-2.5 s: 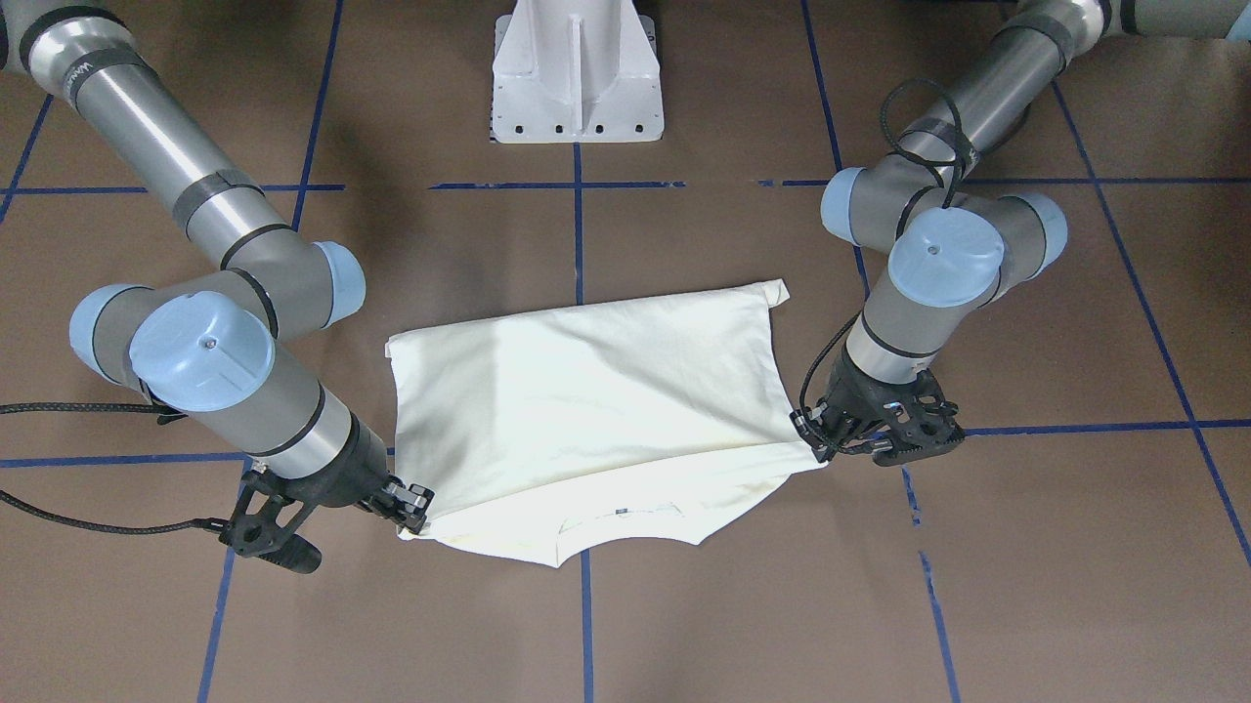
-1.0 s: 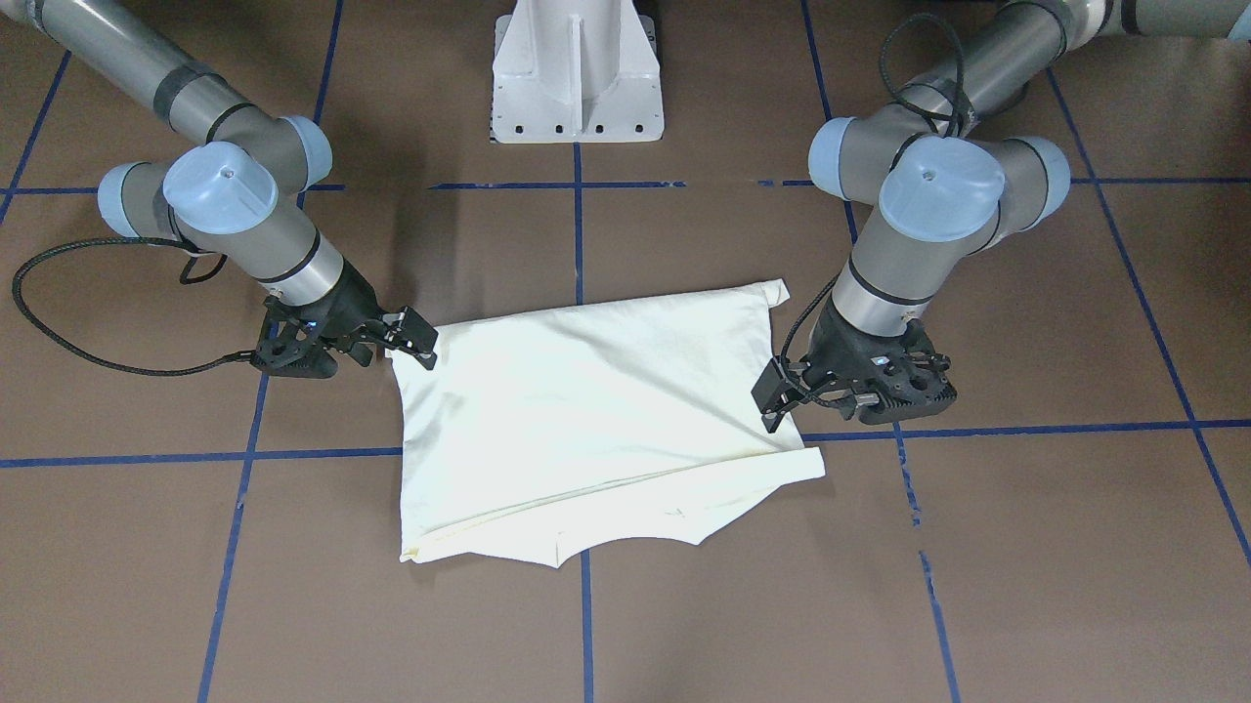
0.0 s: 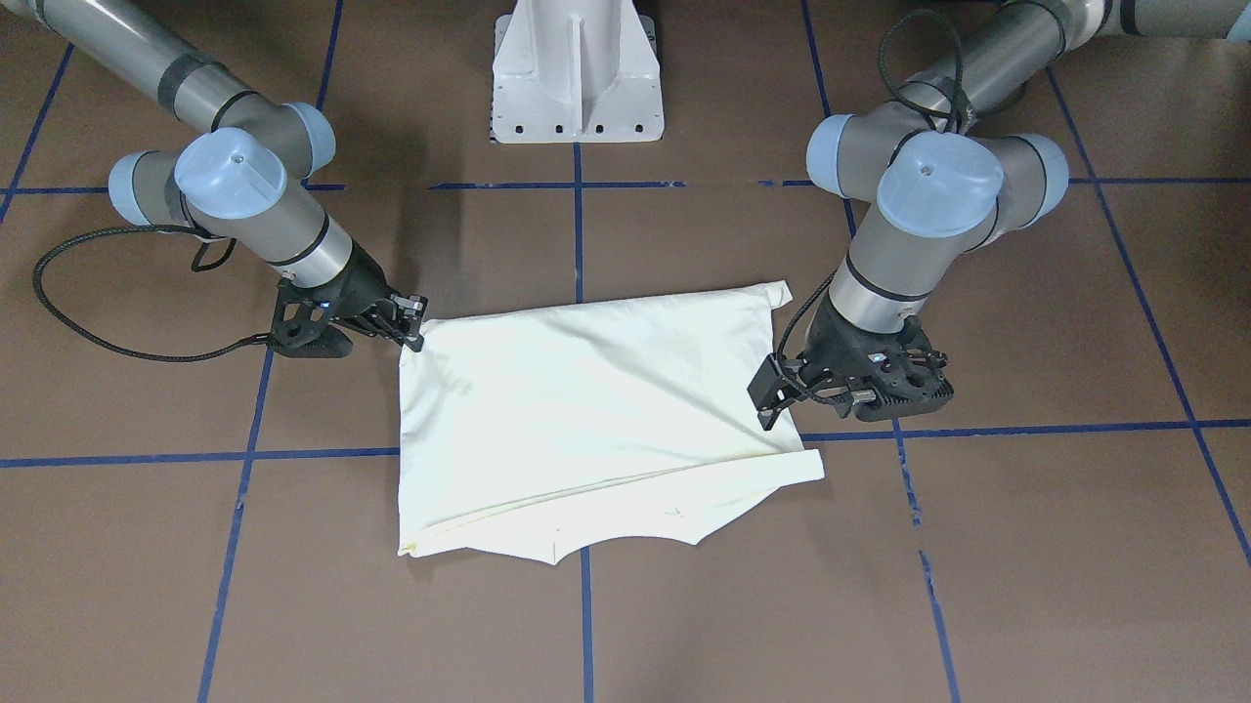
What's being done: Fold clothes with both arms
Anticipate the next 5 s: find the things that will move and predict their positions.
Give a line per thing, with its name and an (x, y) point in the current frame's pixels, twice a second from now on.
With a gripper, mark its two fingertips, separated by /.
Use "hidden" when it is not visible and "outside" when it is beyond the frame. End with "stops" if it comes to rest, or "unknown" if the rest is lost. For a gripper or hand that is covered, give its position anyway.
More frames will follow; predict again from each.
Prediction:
white shirt: (596, 420) (549, 362) (501, 305) (479, 277) (479, 277) (479, 277) (479, 277) (479, 277) (512, 325) (552, 382) (588, 434)
robot's left gripper: (834, 417)/(764, 427) (834, 417)/(763, 427) (828, 415)/(758, 425) (793, 387)/(725, 395) (708, 300)/(651, 314) (676, 263)/(633, 280) (670, 260)/(632, 277) (655, 272)/(654, 273) (670, 306)/(668, 307) (693, 424)/(692, 425) (720, 564)/(718, 565)
robot's right gripper: (420, 348)/(416, 348) (379, 263)/(375, 263) (395, 143)/(391, 143) (422, 141)/(390, 144) (411, 189)/(357, 198) (405, 209)/(352, 218) (407, 211)/(353, 220) (407, 211)/(353, 220) (405, 216)/(352, 225) (402, 227)/(348, 233) (403, 244)/(349, 248)

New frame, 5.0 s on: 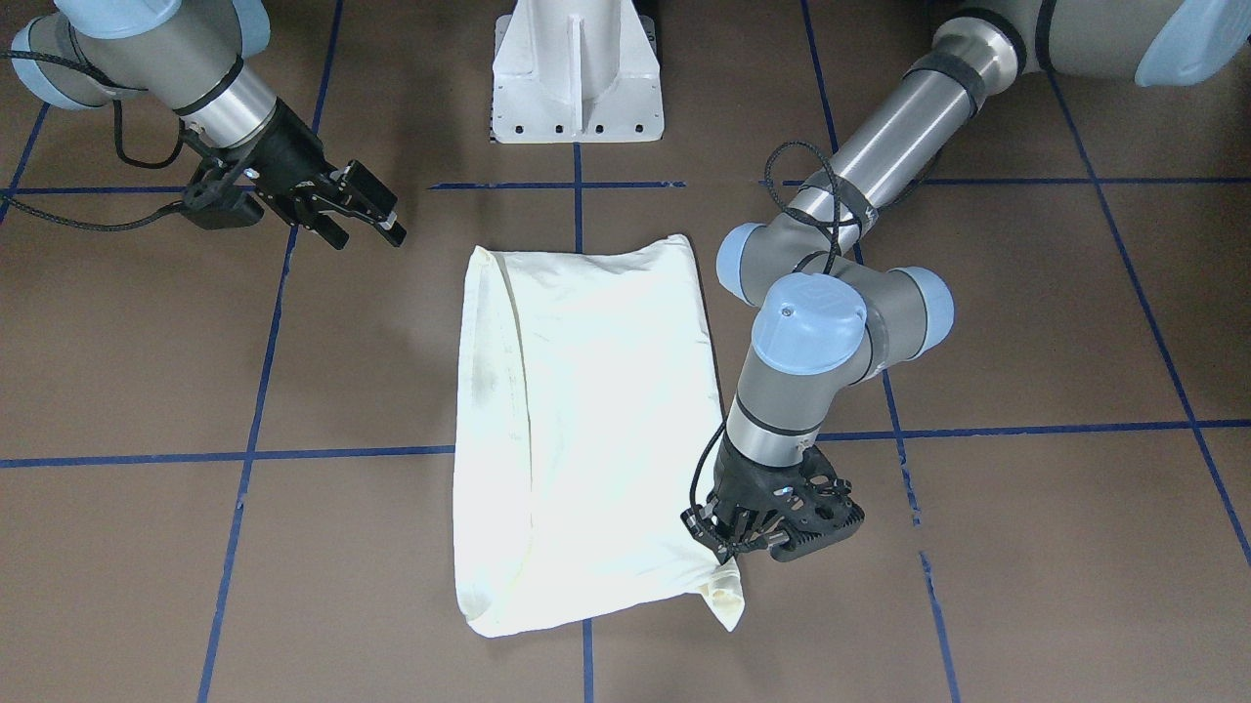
robot's left gripper: (721, 558)/(720, 559) (727, 584)/(706, 590) (775, 566)/(706, 581) (827, 473)/(758, 481) (842, 417)/(770, 421) (842, 412)/(771, 416) (841, 412)/(770, 416) (832, 408)/(761, 411) (824, 402)/(754, 404) (777, 335)/(714, 340) (711, 256)/(659, 272)
robot's right gripper: (402, 243)/(349, 247) (403, 254)/(349, 257) (417, 272)/(358, 275) (478, 317)/(410, 317) (528, 349)/(460, 348) (537, 338)/(471, 339) (526, 342)/(459, 345) (492, 363)/(423, 366) (449, 382)/(376, 383) (477, 349)/(401, 356) (487, 322)/(411, 331)

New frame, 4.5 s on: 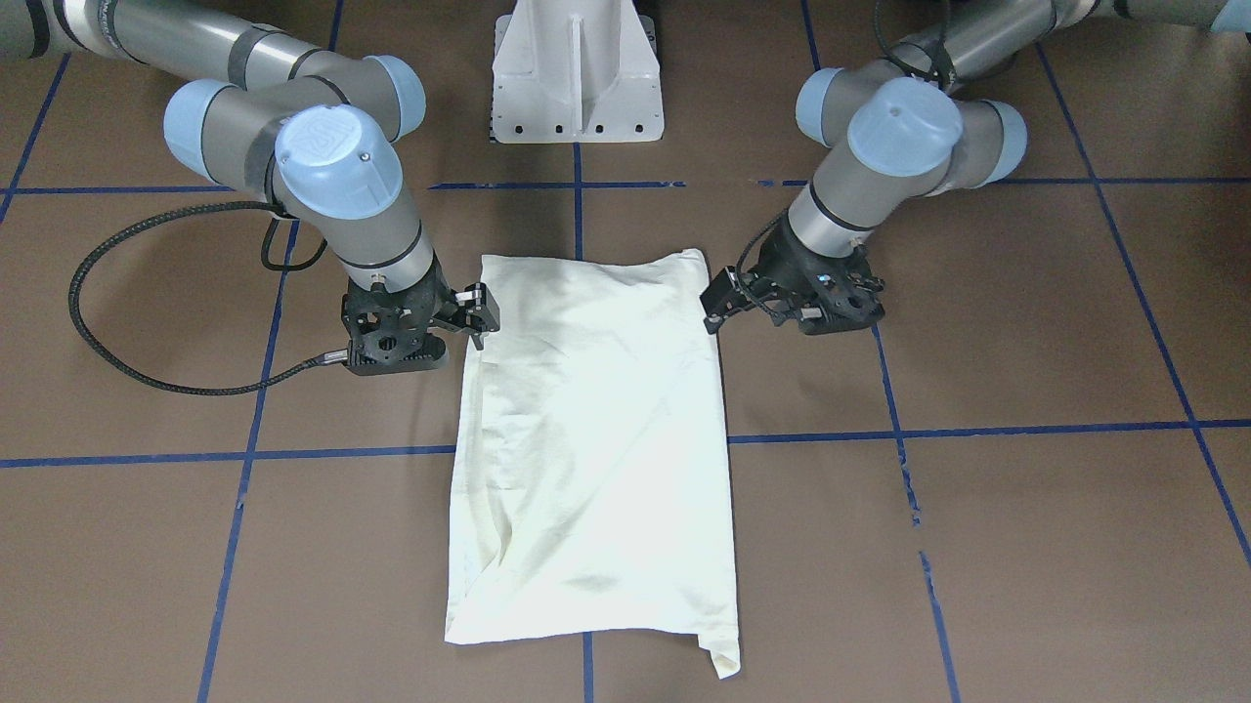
robot's left gripper: (769, 325)/(708, 332) (709, 253)/(658, 270) (712, 257)/(664, 275) (714, 265)/(671, 282) (700, 269)/(675, 279) (688, 273)/(684, 274) (681, 260)/(677, 261) (670, 241)/(667, 242) stops
robot's right gripper: (479, 345)/(403, 353) (487, 321)/(411, 330) (489, 320)/(412, 329) (488, 321)/(412, 330) (484, 323)/(408, 331) (484, 323)/(408, 331) (487, 314)/(412, 320) (522, 284)/(458, 278) (530, 276)/(476, 249) stops

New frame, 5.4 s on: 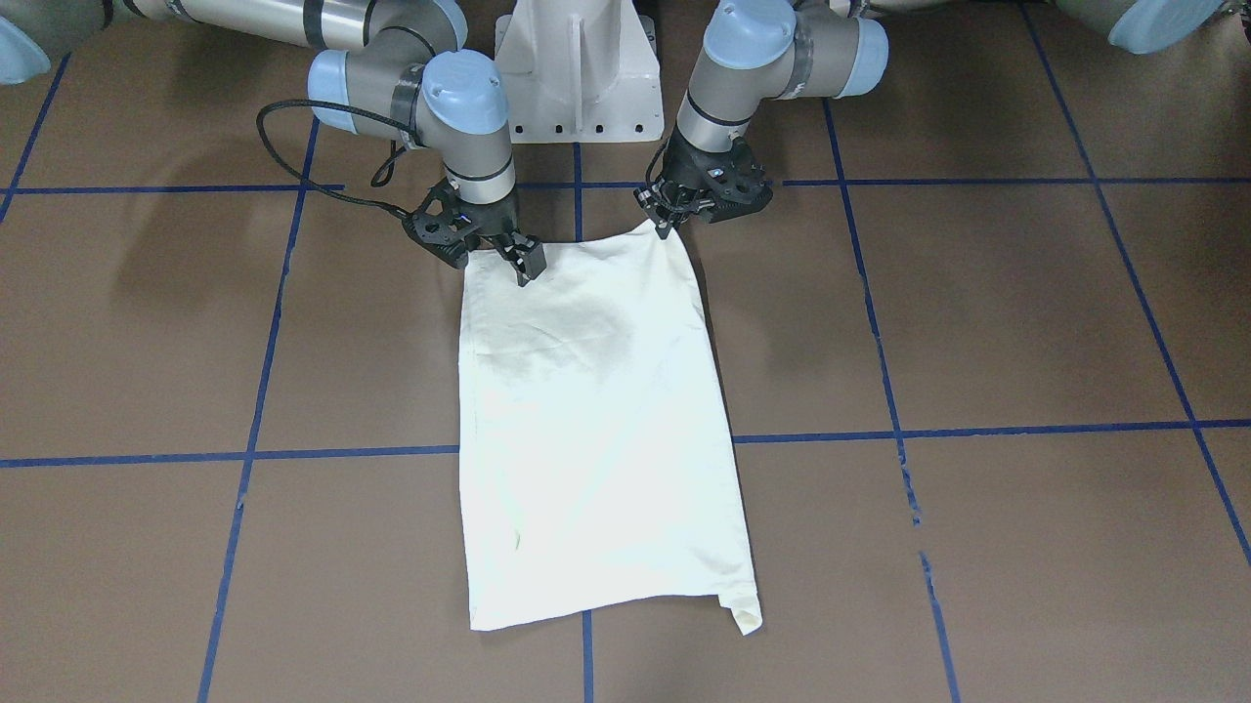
white shirt: (598, 430) (598, 429) (598, 426) (596, 405) (594, 384) (590, 356) (583, 317) (585, 345) (589, 377) (591, 397) (592, 402)
robot's left gripper: (664, 236)/(660, 237) (663, 236)/(660, 237) (663, 236)/(659, 237) (663, 236)/(659, 237) (660, 224)/(656, 224) (655, 160)/(651, 160) (647, 132)/(643, 132) (645, 173)/(641, 173) (650, 308)/(645, 309) (678, 398)/(673, 399) (687, 414)/(682, 415)
robot's right gripper: (525, 283)/(478, 251) (526, 281)/(481, 250) (522, 277)/(494, 258) (518, 268)/(516, 266) (520, 259)/(518, 258) (512, 182)/(510, 181) (520, 173)/(518, 172) (504, 251)/(502, 250) (519, 358)/(518, 356) (514, 425)/(512, 423) (504, 442)/(502, 441)

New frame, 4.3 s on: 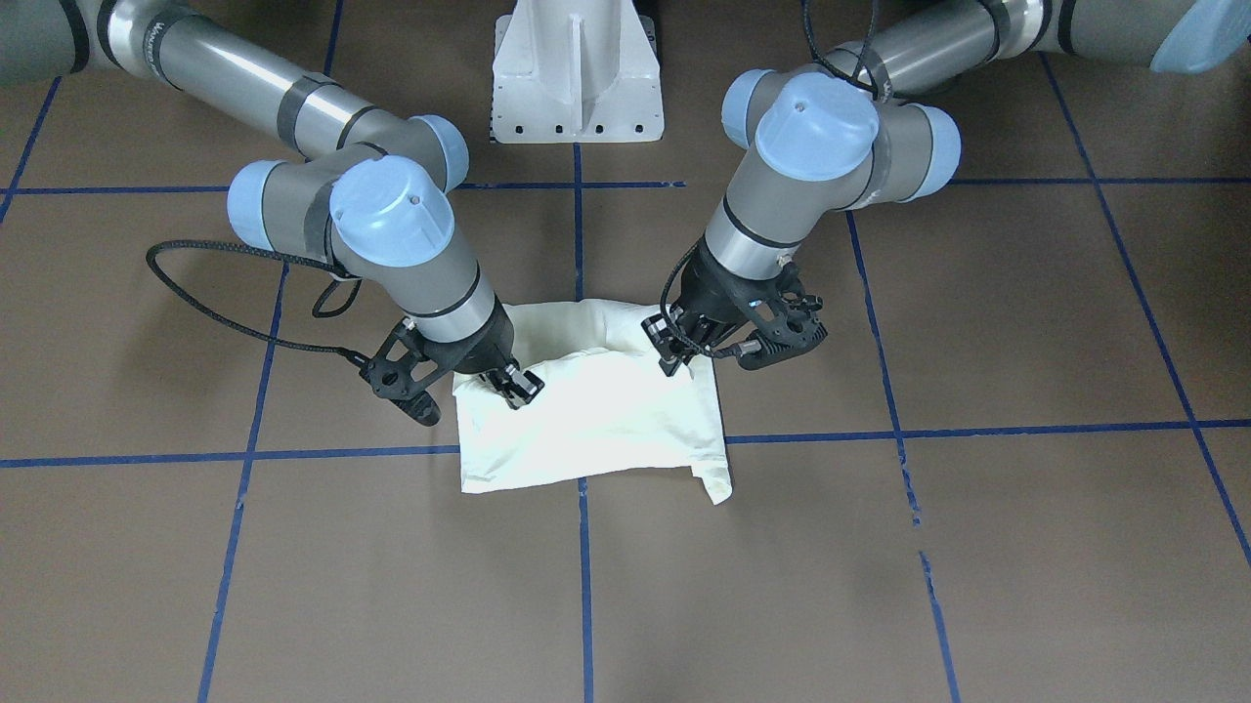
white shirt: (590, 394) (591, 400) (592, 405) (589, 410) (586, 416) (584, 420) (584, 420) (584, 419) (584, 416) (586, 409) (588, 399)
robot's left gripper: (668, 368)/(664, 369) (685, 411)/(681, 413) (687, 414)/(682, 416) (721, 437)/(693, 445) (741, 422)/(673, 432) (705, 391)/(645, 390) (692, 398)/(636, 392) (676, 372)/(623, 360) (663, 347)/(611, 331) (648, 297)/(599, 279) (666, 250)/(620, 231)
robot's right gripper: (521, 400)/(519, 399) (504, 437)/(502, 435) (510, 445)/(508, 444) (497, 473)/(470, 451) (482, 490)/(423, 450) (446, 488)/(383, 455) (424, 489)/(361, 456) stops

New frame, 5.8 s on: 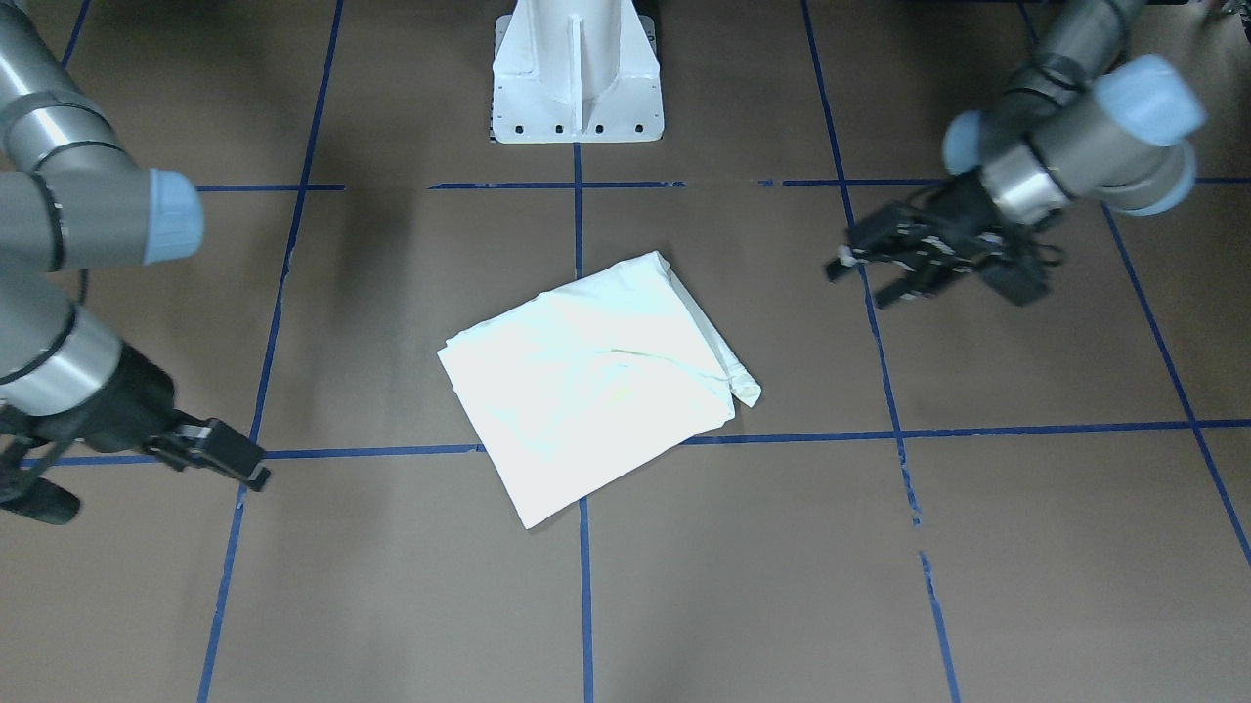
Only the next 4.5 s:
robot's left gripper: (870, 306)/(824, 280) (1171, 404)/(1094, 385) outside outside outside outside outside outside stops
robot's right gripper: (267, 484)/(195, 466) (48, 457)/outside outside outside outside outside outside stops

